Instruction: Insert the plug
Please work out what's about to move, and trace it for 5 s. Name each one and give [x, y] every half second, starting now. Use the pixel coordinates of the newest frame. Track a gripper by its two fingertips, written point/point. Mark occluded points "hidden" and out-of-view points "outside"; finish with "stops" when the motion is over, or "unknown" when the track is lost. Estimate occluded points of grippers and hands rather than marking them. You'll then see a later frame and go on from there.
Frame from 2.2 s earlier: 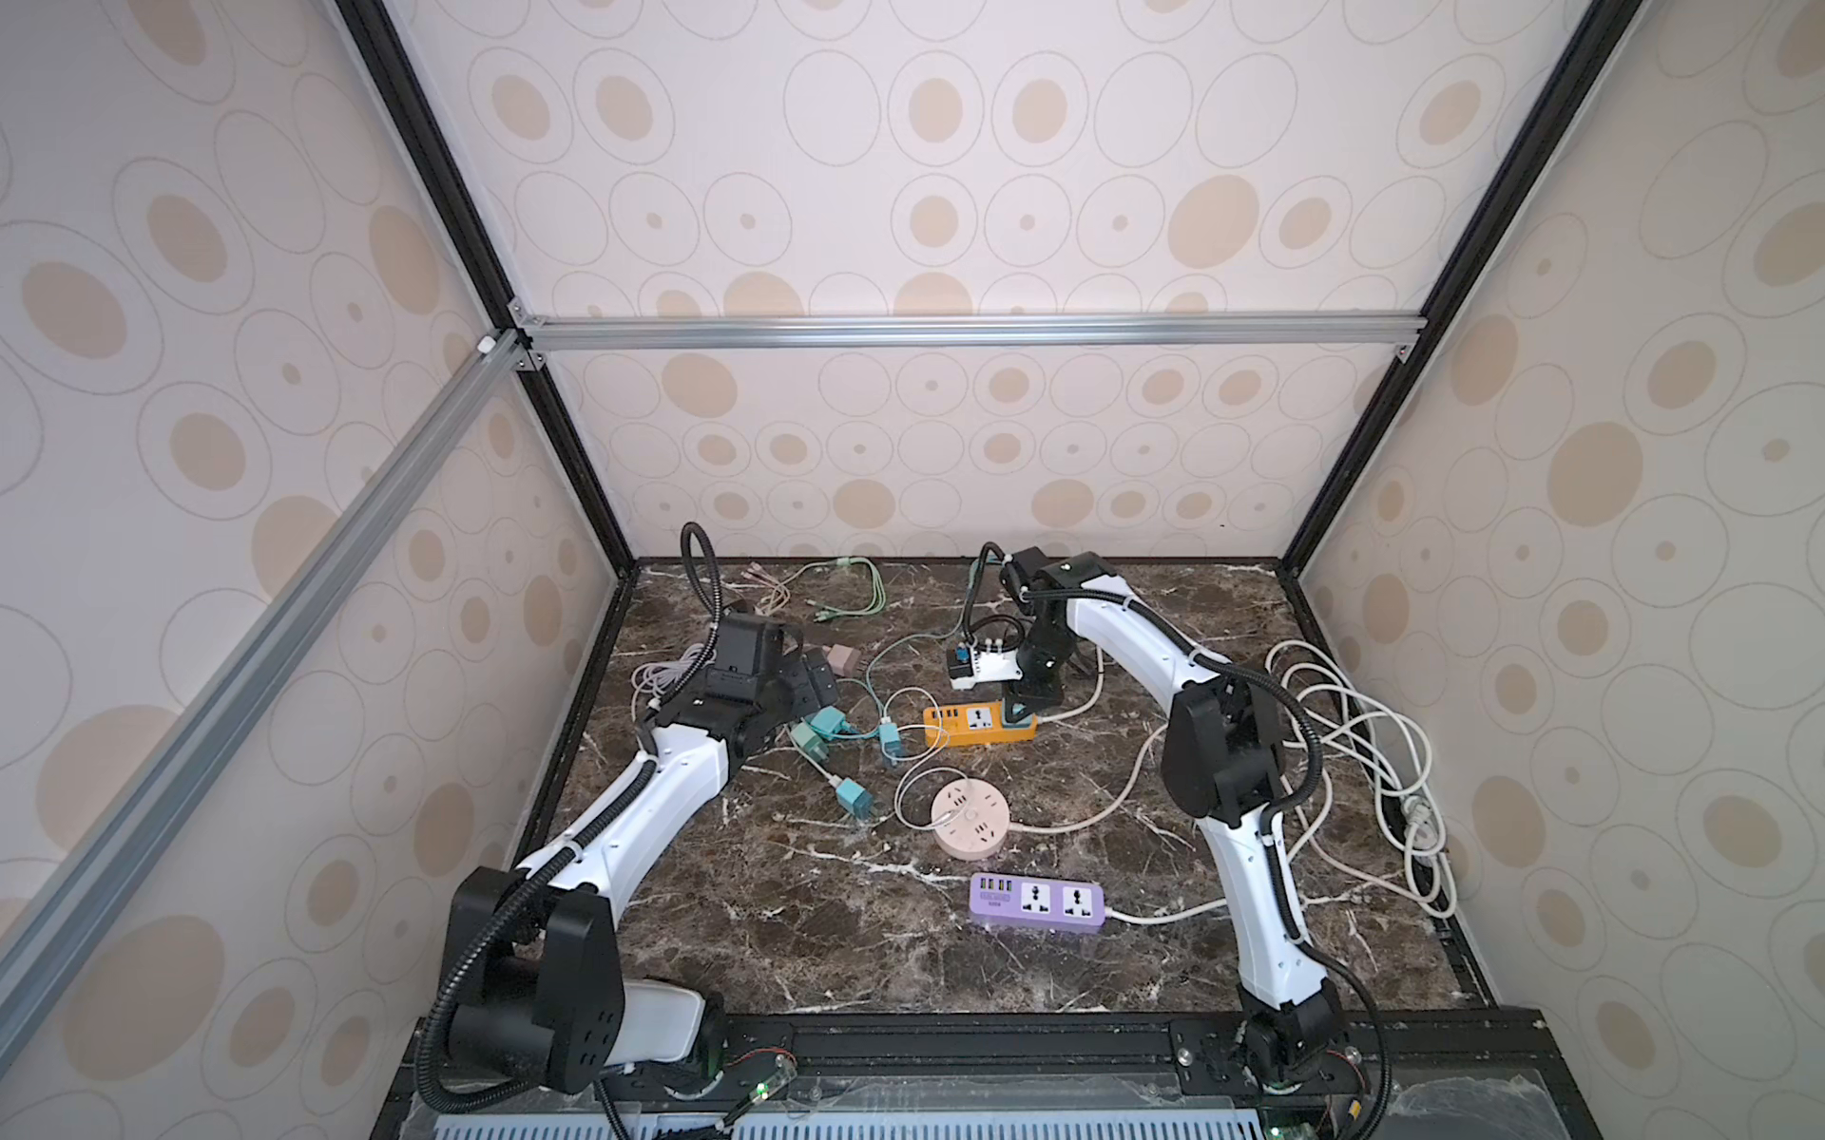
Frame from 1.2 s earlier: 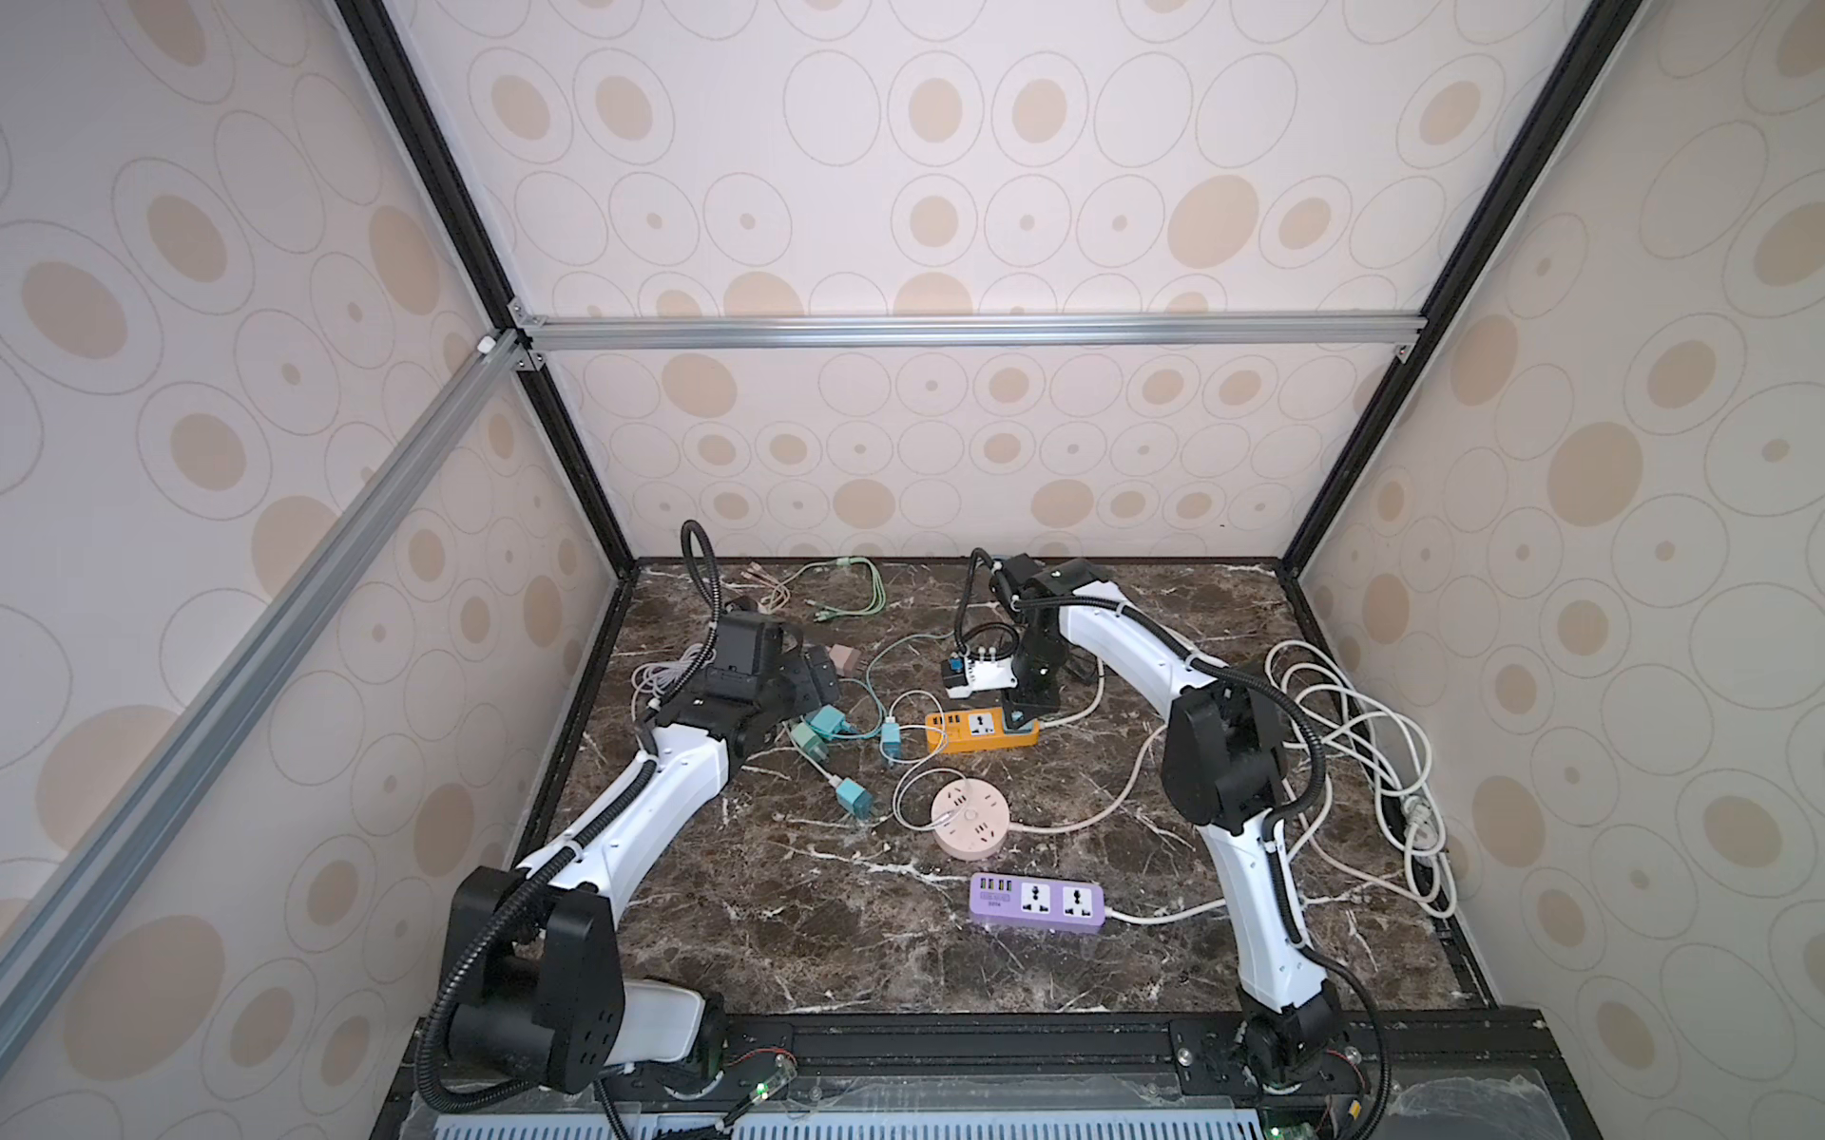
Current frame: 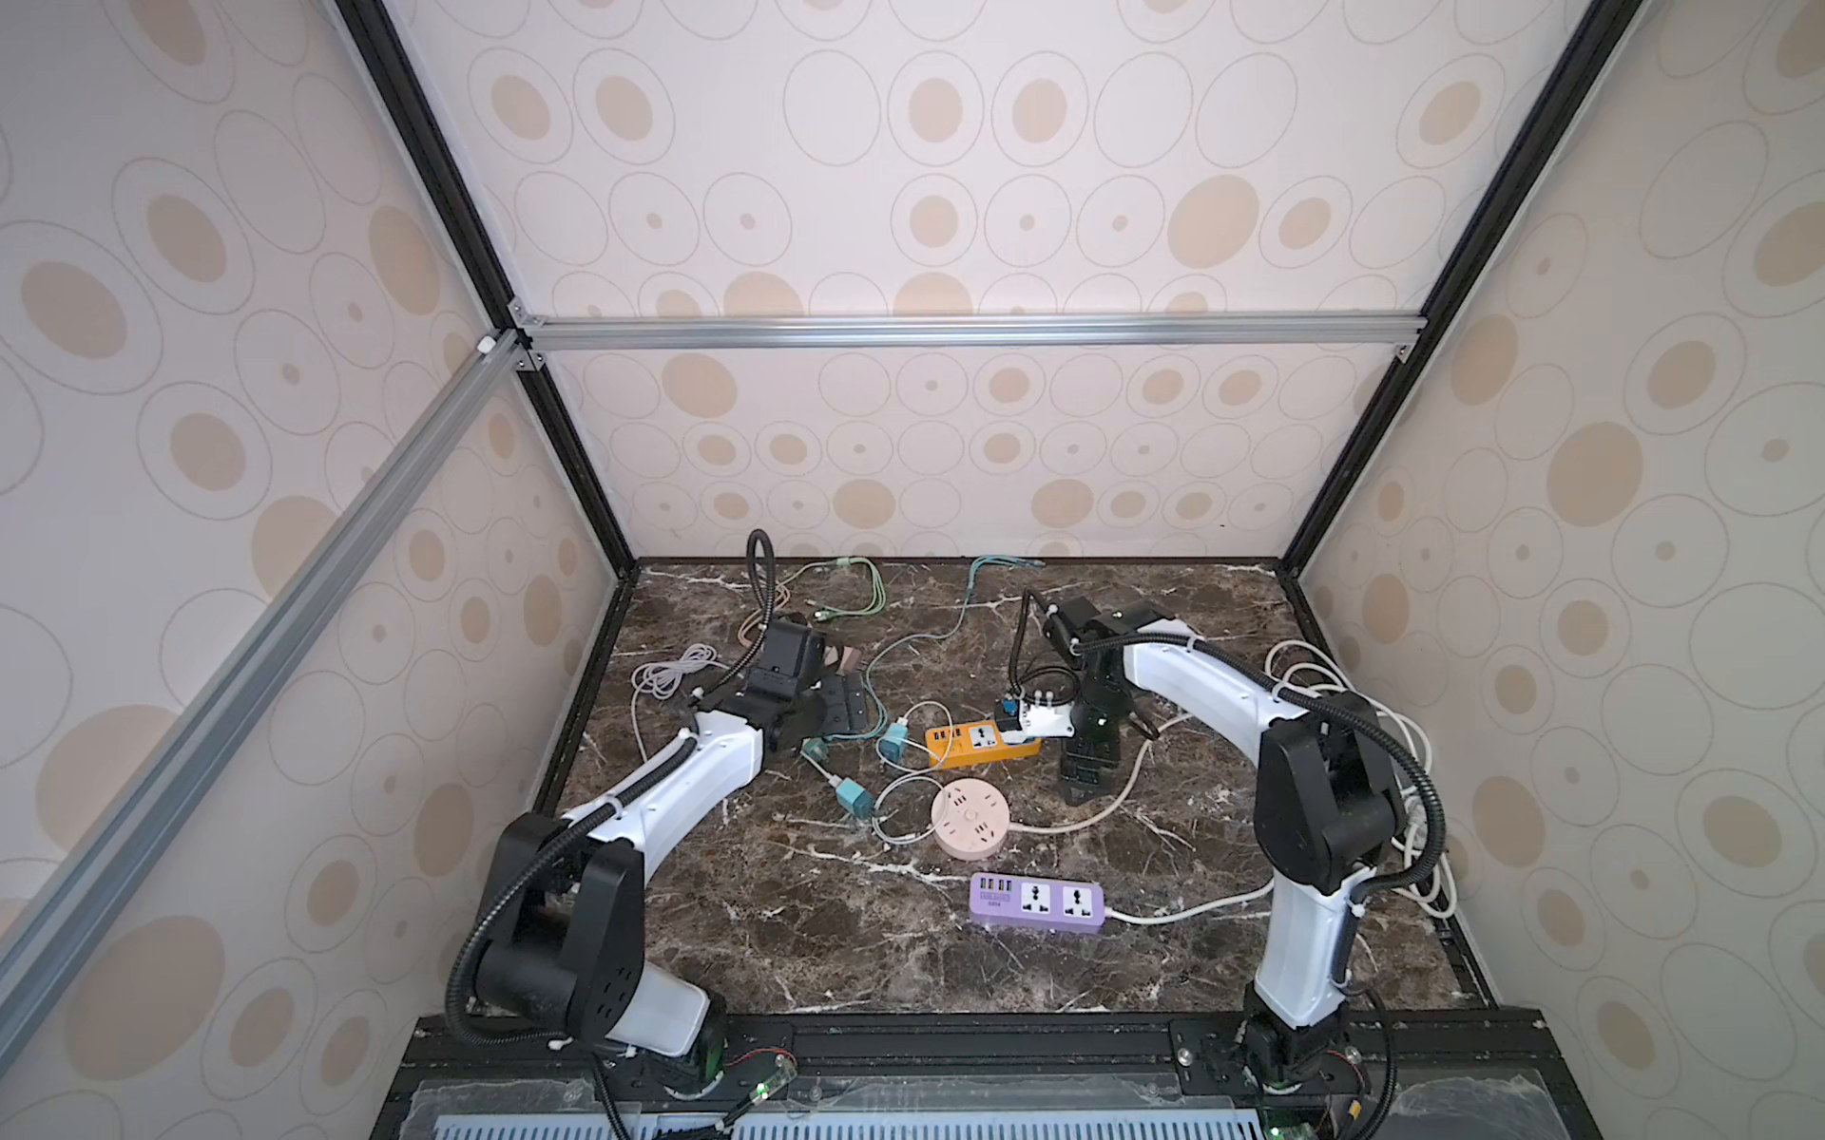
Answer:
teal charger with white cable: [893, 741] hidden hidden hidden hidden hidden hidden [917, 596] [909, 611] [901, 627] [901, 625]
robot's left gripper: [797, 710]/[862, 700] [863, 725]/[908, 730] [877, 748]/[912, 755] [888, 751]/[912, 758] [887, 750]/[903, 754] [889, 672]/[907, 675] [909, 607]/[927, 610] [896, 609]/[914, 611] [887, 601]/[905, 605] [903, 657]/[919, 656] [891, 645]/[907, 644]
robot's right gripper: [1068, 800]/[1069, 740] [1053, 797]/[1057, 734] [1041, 753]/[1078, 689] [1053, 692]/[1113, 646] [1048, 682]/[1109, 639] [1006, 690]/[1055, 647] [923, 729]/[951, 672] [916, 678]/[917, 675] [961, 536]/[961, 536] [956, 606]/[972, 586] [991, 655]/[1019, 603]

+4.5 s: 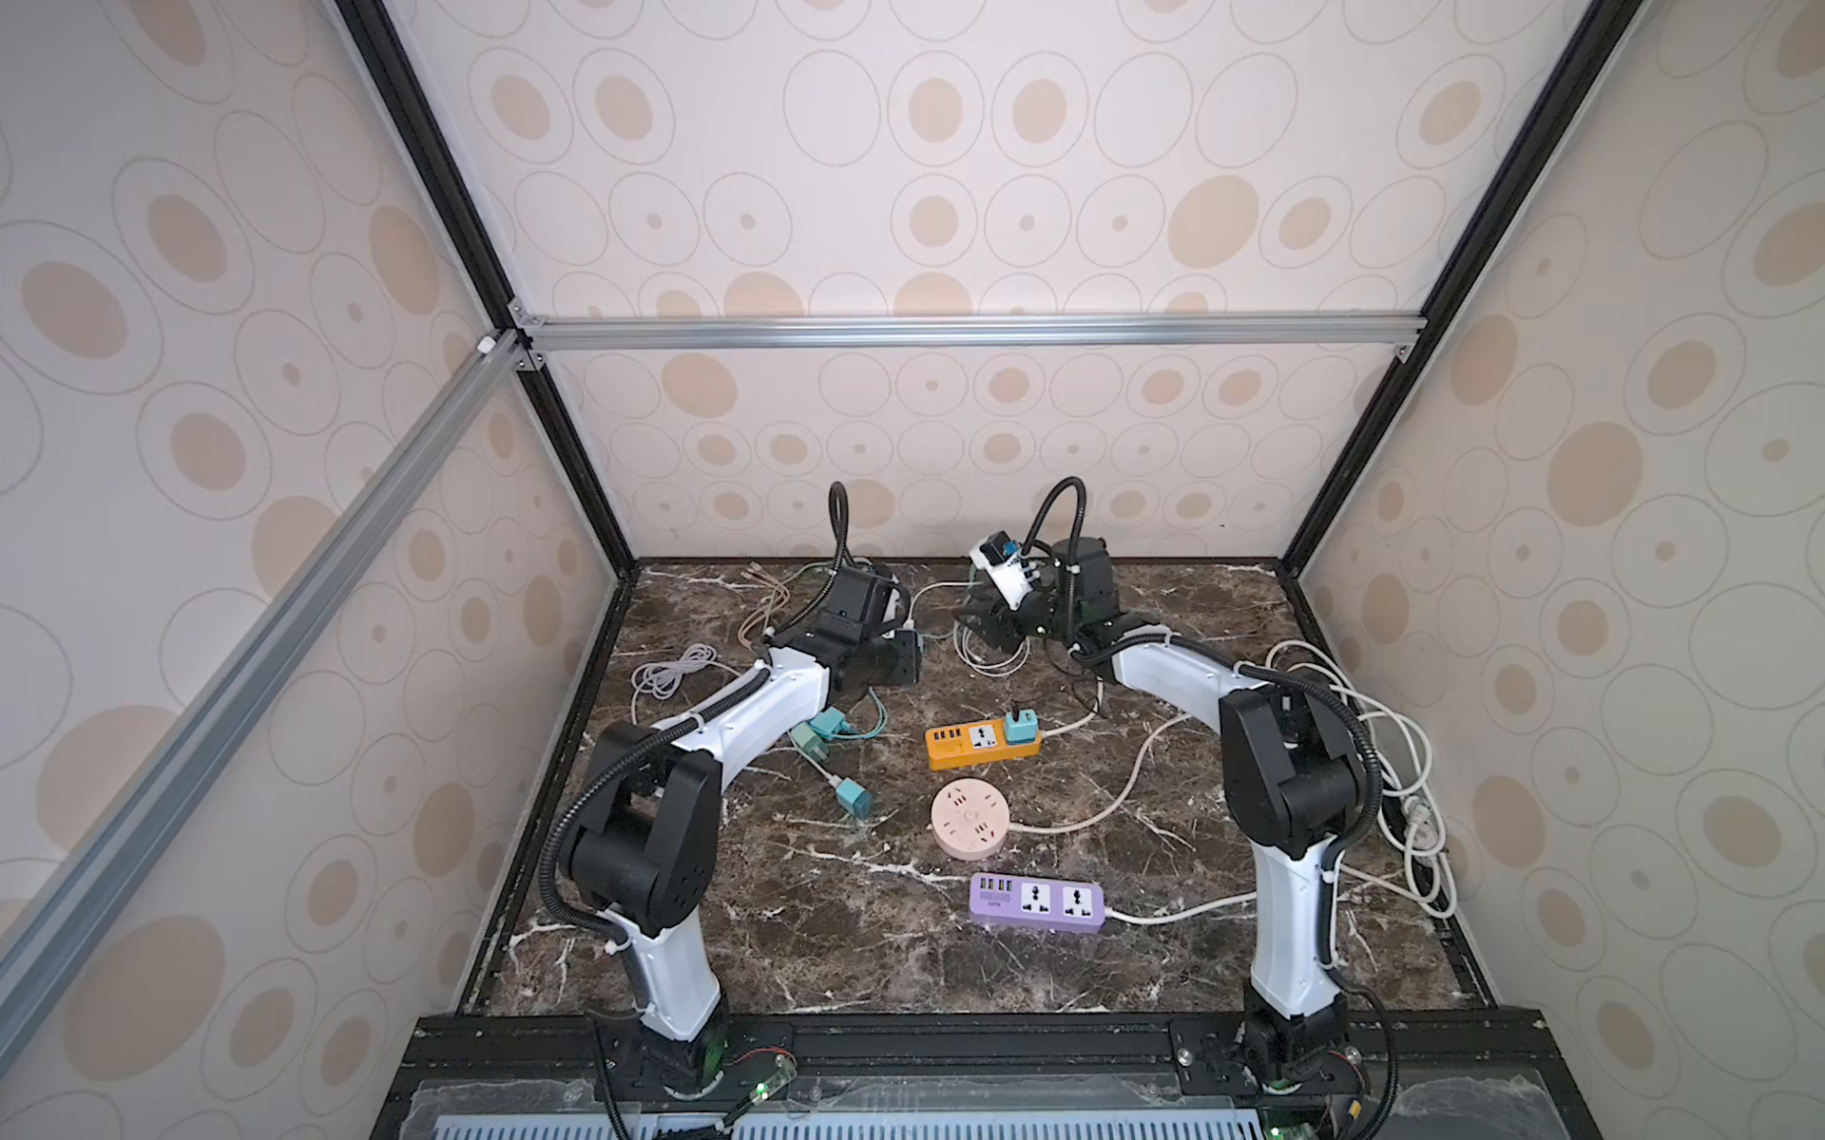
teal charger with white cable: [901, 627] [901, 625] [910, 633] [917, 640] [920, 648] [931, 663] [940, 680] [942, 682] [946, 687] [961, 707] [972, 732]
robot's left gripper: [903, 657]/[919, 656] [891, 645]/[907, 644] [897, 656]/[913, 658] [907, 660]/[921, 664] [907, 664]/[921, 670] [925, 676]/[936, 687] [933, 681]/[941, 695] [940, 686]/[947, 701] [935, 682]/[946, 702] [853, 643]/[912, 681] [762, 636]/[839, 648]
robot's right gripper: [956, 606]/[972, 586] [991, 655]/[1019, 603] [967, 679]/[976, 644] [939, 669]/[946, 649] [940, 655]/[947, 621] [946, 669]/[949, 629] [957, 689]/[953, 656] [949, 691]/[945, 664] [953, 692]/[948, 669] [970, 710]/[965, 688] [984, 732]/[978, 713]

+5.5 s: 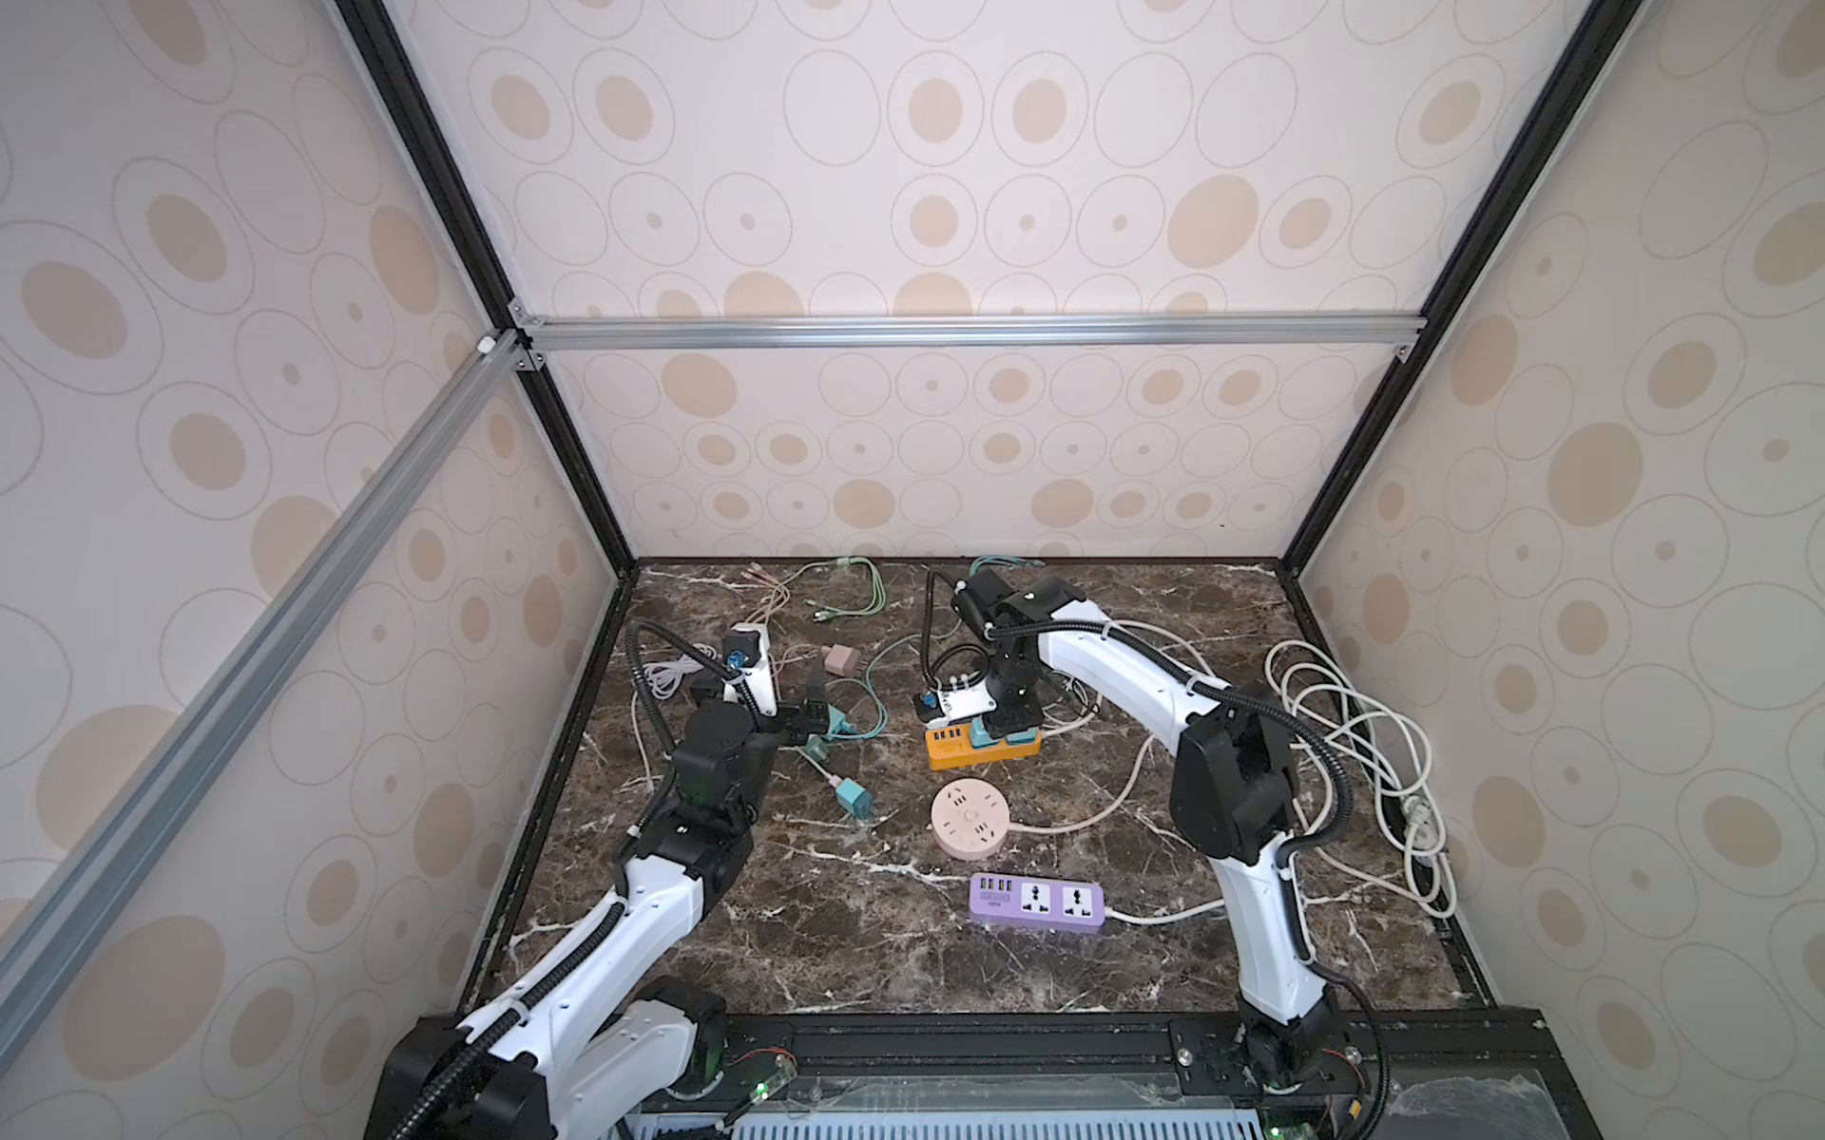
robot's left gripper: [740, 655]/[818, 658] [740, 658]/[818, 662] [742, 661]/[819, 664] [744, 663]/[821, 667] [750, 676]/[825, 679] [754, 674]/[827, 675] [795, 681]/[862, 679] [856, 714]/[920, 718] [899, 721]/[959, 728] [924, 710]/[982, 726] [984, 677]/[1021, 701]
robot's right gripper: [992, 731]/[987, 713] [991, 728]/[986, 710] [999, 735]/[993, 717] [997, 736]/[992, 719] [992, 745]/[986, 718] [1008, 764]/[990, 702] [1040, 770]/[1013, 704] [1026, 772]/[1016, 700] [1034, 737]/[1021, 671] [1069, 763]/[1054, 699] [1060, 758]/[1049, 692]

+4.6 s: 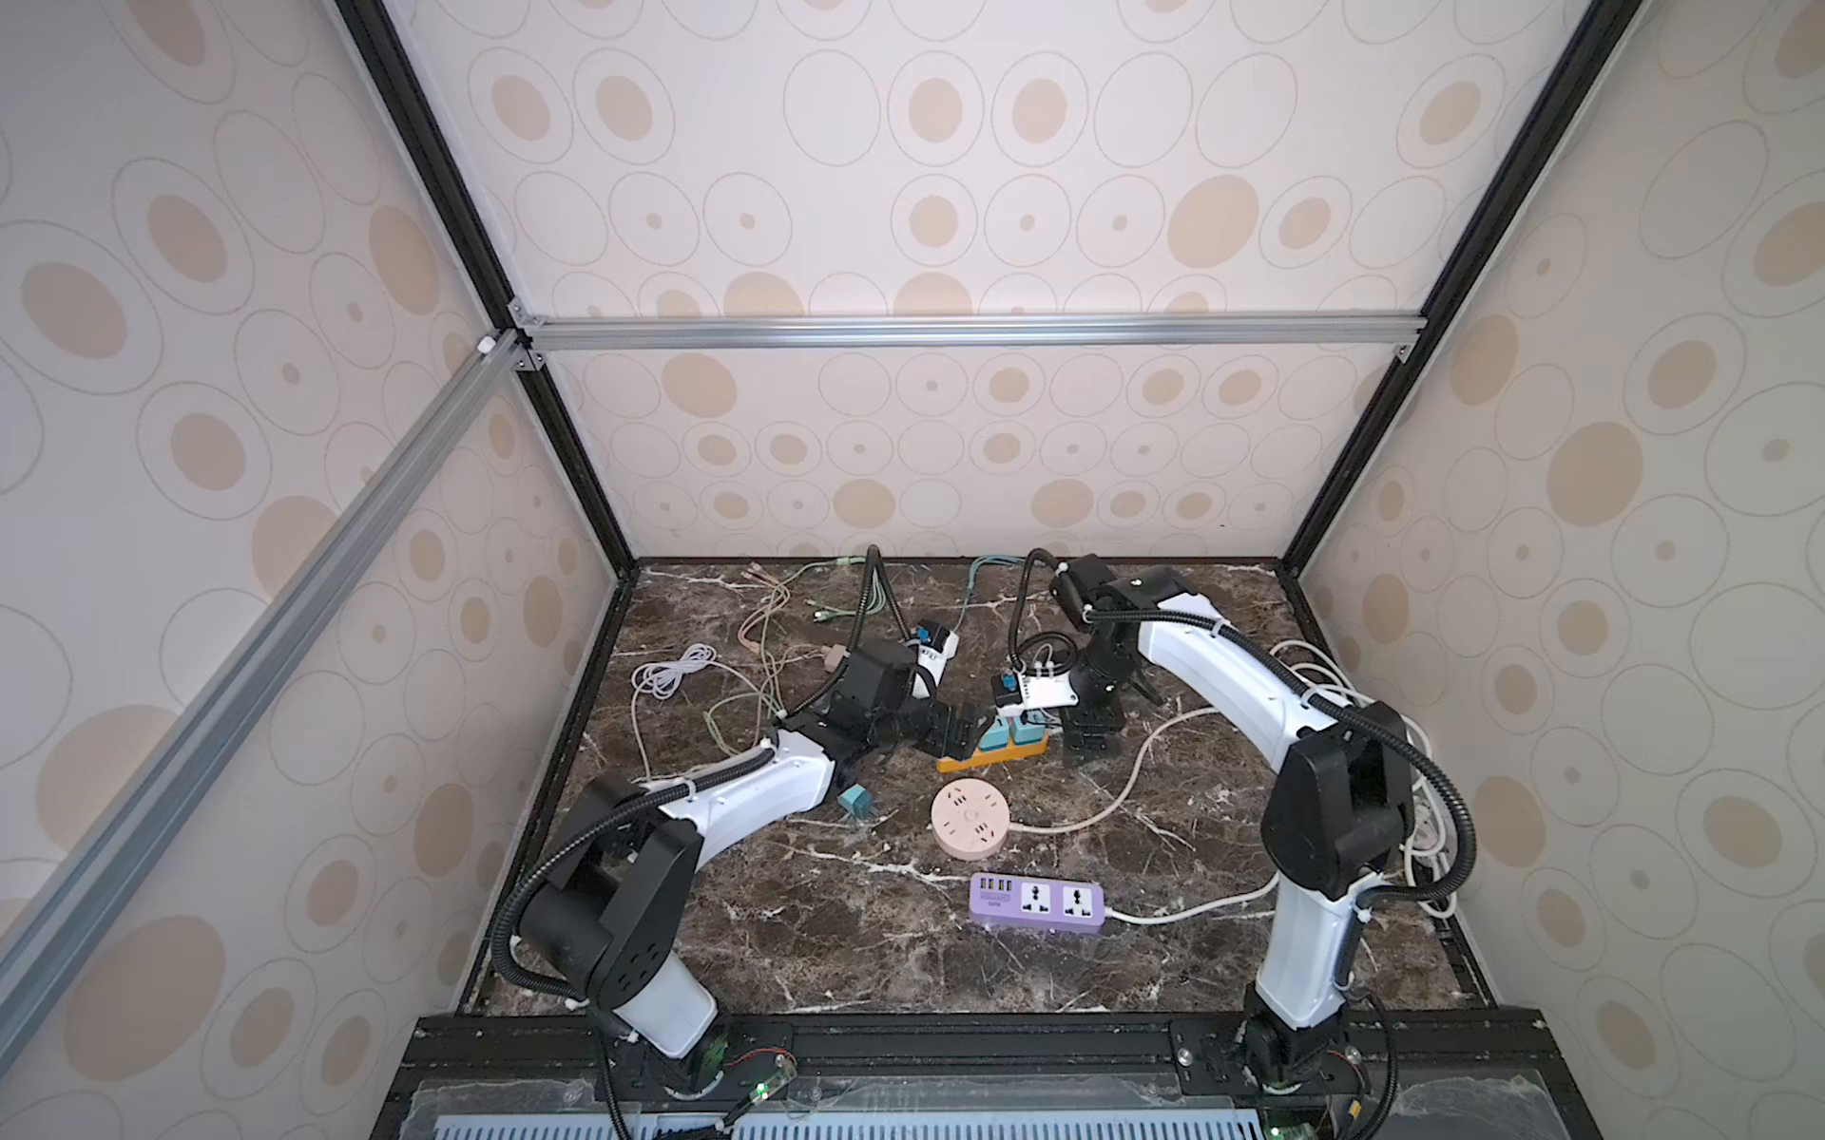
orange power strip: [992, 750] [990, 747] [992, 750] [991, 747] [993, 747] [997, 746] [997, 736] [988, 718] [983, 704] [978, 692] [978, 690]
teal charger with white cable: [995, 732] [995, 735] [995, 738] [992, 732] [992, 732] [995, 731] [997, 722] [993, 705] [983, 693] [975, 683] [975, 680]
robot's left gripper: [941, 698]/[994, 719] [991, 685]/[1026, 710] [972, 675]/[1009, 719] [908, 695]/[964, 708] [918, 750]/[960, 738] [929, 767]/[962, 753] [942, 737]/[965, 727] [955, 696]/[978, 688] [878, 660]/[925, 647] [818, 689]/[883, 674] [796, 708]/[863, 692]
robot's right gripper: [1064, 761]/[1050, 696] [1059, 759]/[1048, 694] [1053, 762]/[1042, 698] [1072, 711]/[1119, 658] [1091, 748]/[1127, 762] [1059, 771]/[1068, 777] [1035, 749]/[1036, 749] [1023, 720]/[1024, 720] [965, 742]/[965, 742] [941, 709]/[944, 710] [943, 711]/[973, 717]

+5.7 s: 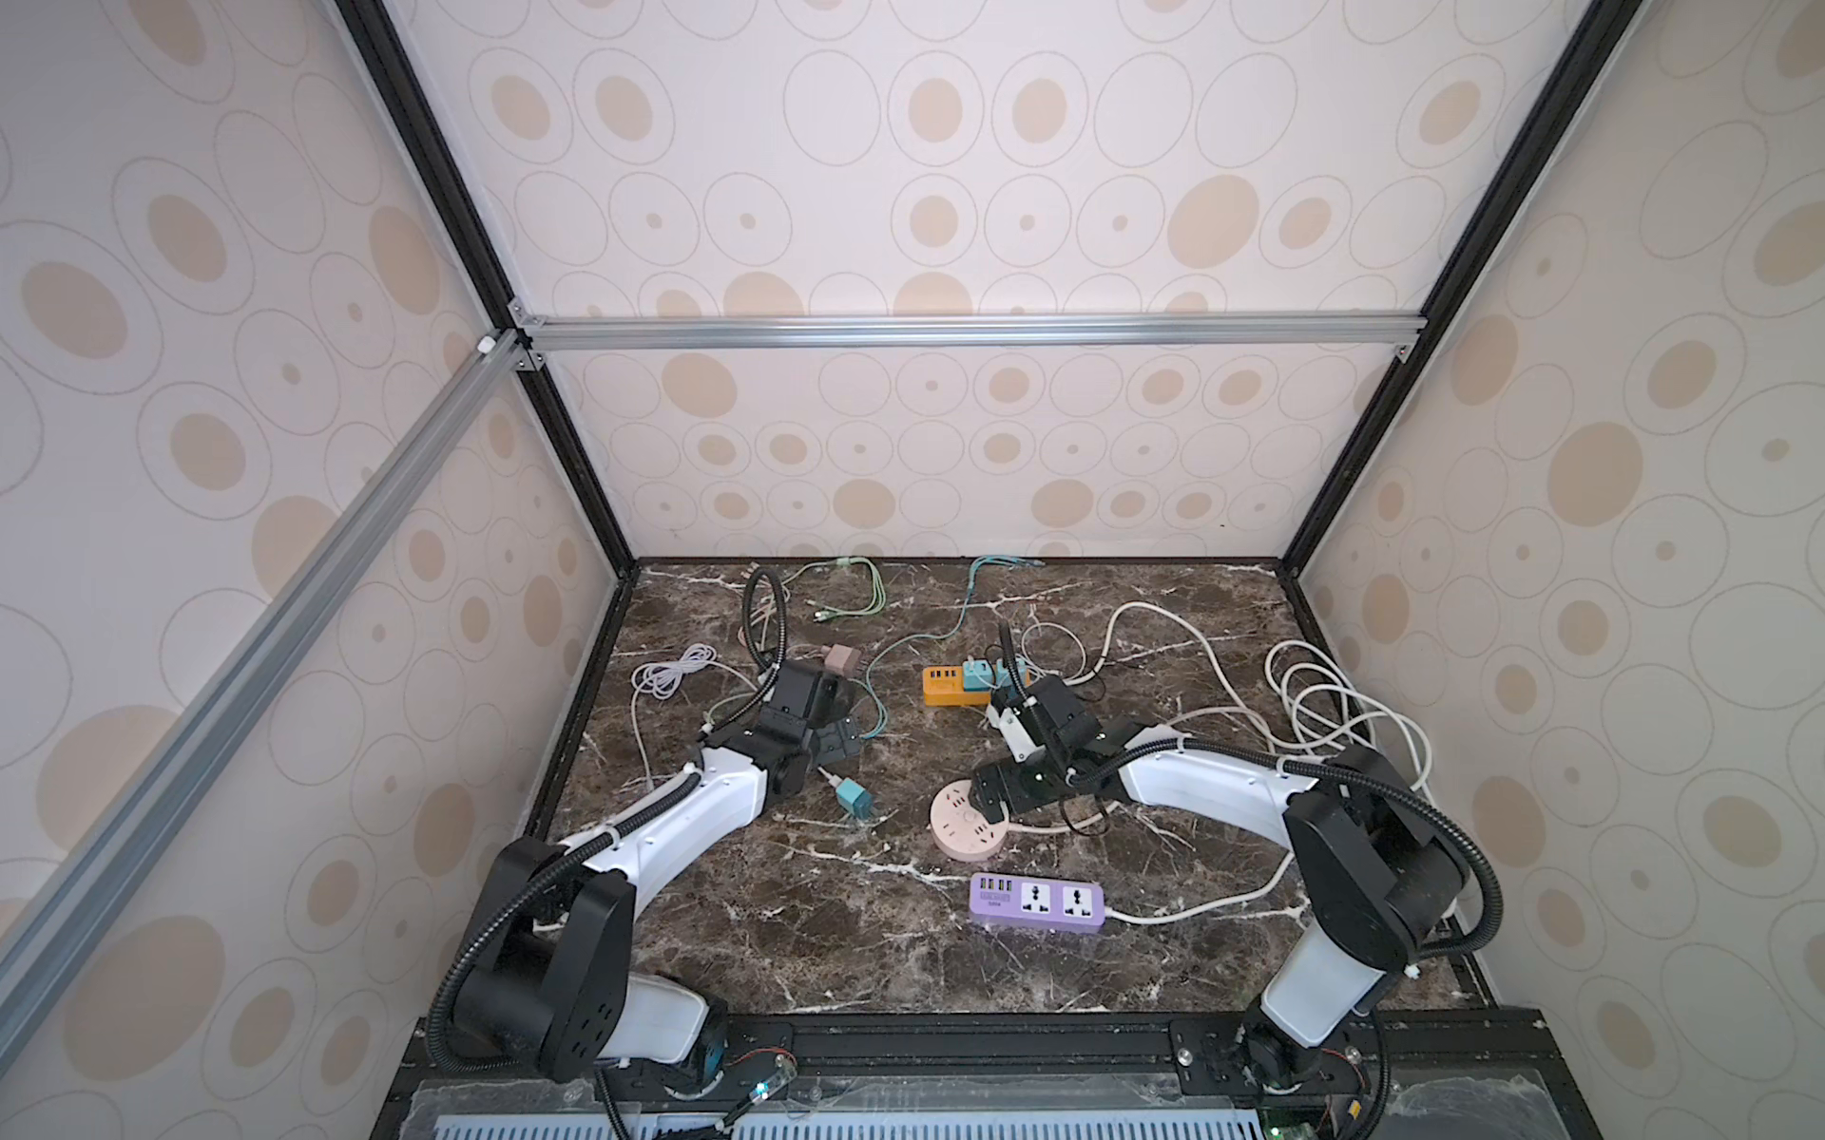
teal charger with white cable: [850, 795] hidden hidden hidden hidden [838, 581] [840, 568] [846, 569] [833, 581] [776, 610] hidden
light green charger: hidden hidden [804, 735] [804, 734] [804, 732] [827, 741] [861, 726] [867, 738] [867, 754] [898, 758] [912, 701]
robot's left gripper: [775, 745]/[842, 724] [816, 792]/[885, 776] [822, 810]/[887, 794] [825, 816]/[870, 802] [842, 805]/[860, 799] [848, 664]/[868, 658] [832, 562]/[854, 561] [849, 592]/[871, 592] [847, 597]/[869, 597] [763, 631]/[787, 628] [762, 692]/[785, 692]
robot's right gripper: [972, 795]/[1028, 775] [997, 795]/[1055, 767] [1002, 781]/[1062, 756] [1001, 778]/[1060, 755] [1000, 778]/[1059, 755] [976, 753]/[1031, 728] [925, 732]/[969, 697] [882, 751]/[922, 710] [849, 728]/[873, 709] [892, 719]/[893, 718] [907, 661]/[908, 660]

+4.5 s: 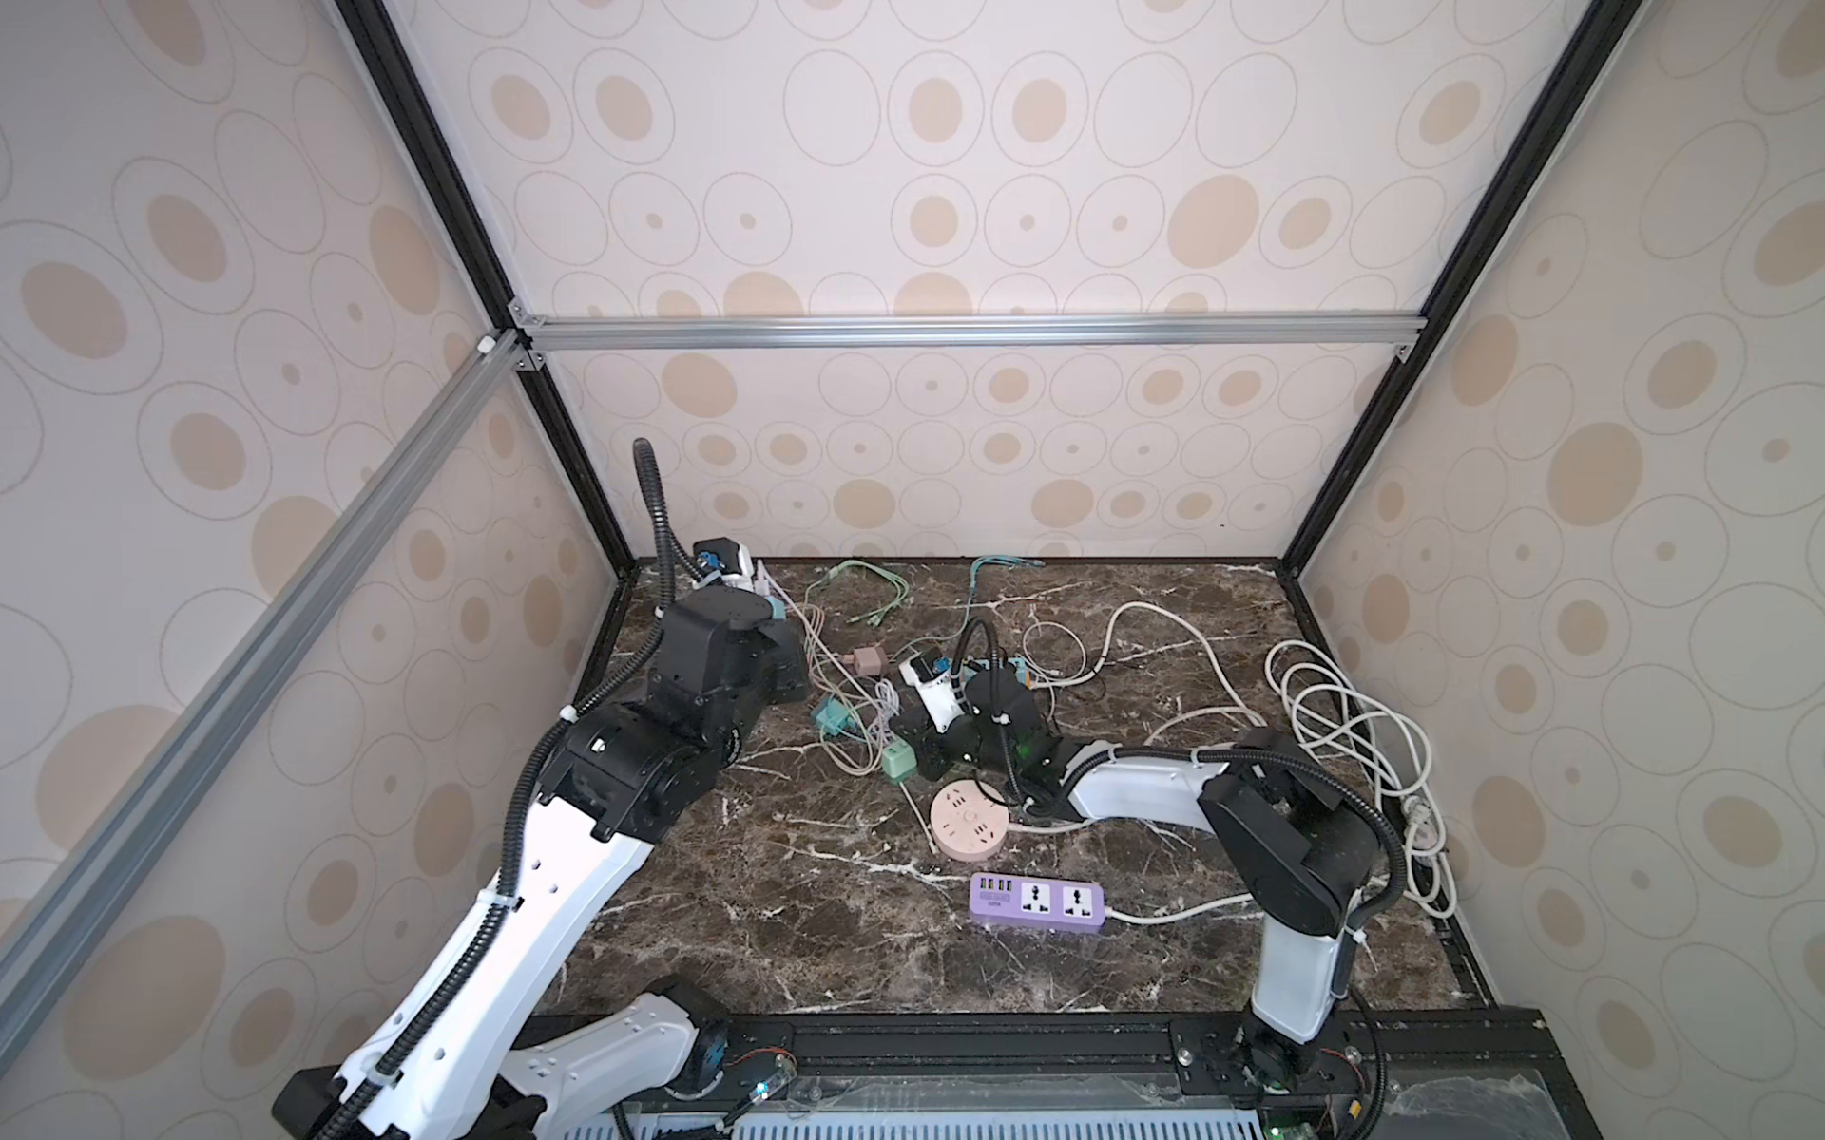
teal charger with white cable: [776, 610] hidden [730, 613] [797, 649] [863, 685] [930, 721] [956, 743] [962, 746] stops
light green charger: [898, 758] [912, 701] [910, 738] hidden hidden hidden hidden hidden [912, 738] hidden hidden
robot's left gripper: [763, 632]/[787, 628] [762, 691]/[785, 692] [741, 626]/[765, 628] [857, 671]/[875, 677] [907, 704]/[922, 713] [932, 720]/[943, 738] [965, 739]/[969, 762] [971, 747]/[973, 770] [966, 717]/[977, 783] [917, 731]/[959, 767] [934, 747]/[971, 787]
robot's right gripper: [892, 719]/[893, 718] [907, 661]/[908, 660] [898, 695]/[907, 691] [901, 710]/[948, 682] [984, 693]/[1041, 660] [1024, 724]/[1064, 677] [990, 762]/[992, 713] [963, 769]/[964, 726] [970, 761]/[970, 739] [972, 745]/[974, 724] [970, 746]/[972, 725]

